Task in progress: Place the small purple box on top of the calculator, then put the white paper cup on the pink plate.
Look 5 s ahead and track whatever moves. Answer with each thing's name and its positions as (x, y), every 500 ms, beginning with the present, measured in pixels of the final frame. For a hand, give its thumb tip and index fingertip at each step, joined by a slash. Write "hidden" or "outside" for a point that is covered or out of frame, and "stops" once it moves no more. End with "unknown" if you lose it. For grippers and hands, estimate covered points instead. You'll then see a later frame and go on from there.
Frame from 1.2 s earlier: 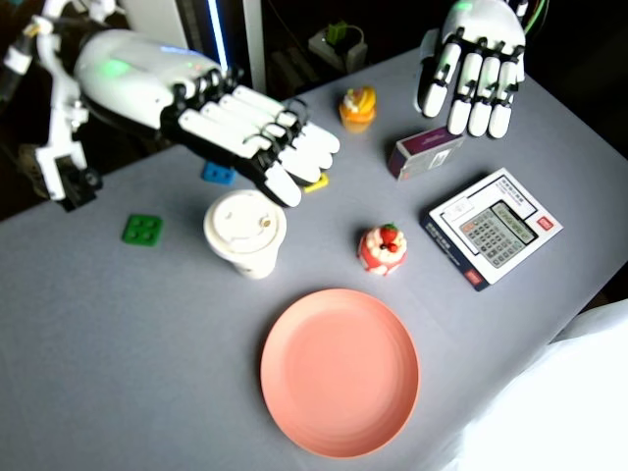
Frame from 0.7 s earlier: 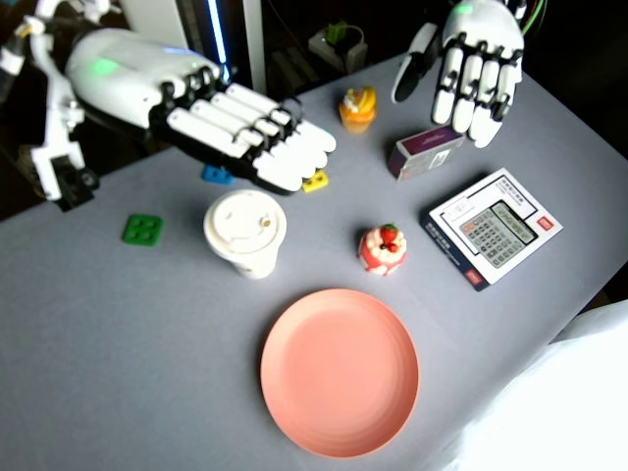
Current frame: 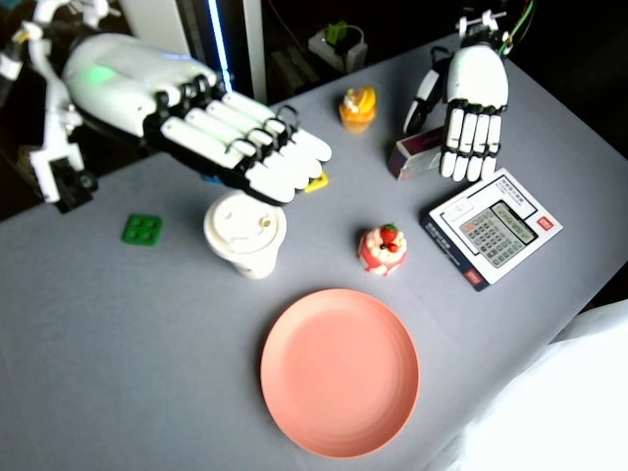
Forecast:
small purple box: (426, 153) (422, 150) (439, 162) (469, 184) (499, 206) stops
white paper cup: (246, 234) (246, 234) (246, 234) (246, 234) (246, 234) (246, 234) (246, 234) (247, 234) (254, 232) (294, 265) (326, 314)
left robot hand: (265, 163)/(327, 154) (263, 166)/(325, 158) (262, 168)/(323, 160) (261, 169)/(323, 161) (261, 170)/(322, 162) (253, 178)/(312, 187) (245, 187)/(301, 212) (238, 203)/(299, 242) (241, 208)/(299, 248) (278, 240)/(337, 295) (309, 284)/(368, 363)
right robot hand: (408, 132)/(446, 175) (410, 135)/(430, 170) (428, 150)/(448, 185) (455, 173)/(489, 213) (483, 195)/(531, 241) (480, 165)/(548, 192) (476, 135)/(564, 142) (473, 119)/(571, 117) (473, 115)/(570, 114) (474, 117)/(568, 117) (470, 117)/(563, 121)

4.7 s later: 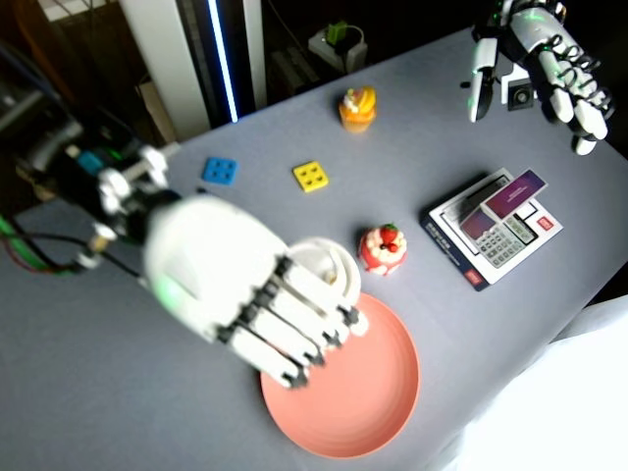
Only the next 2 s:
white paper cup: (319, 287) (330, 332) (336, 342) (337, 340) (339, 338)
left robot hand: (300, 263)/(362, 329) (315, 298)/(372, 386) (328, 299)/(396, 392) (323, 260)/(400, 340) (313, 213)/(397, 276)
right robot hand: (474, 120)/(566, 120) (467, 116)/(561, 122) (468, 115)/(563, 120) (466, 113)/(564, 118) (463, 110)/(565, 117)

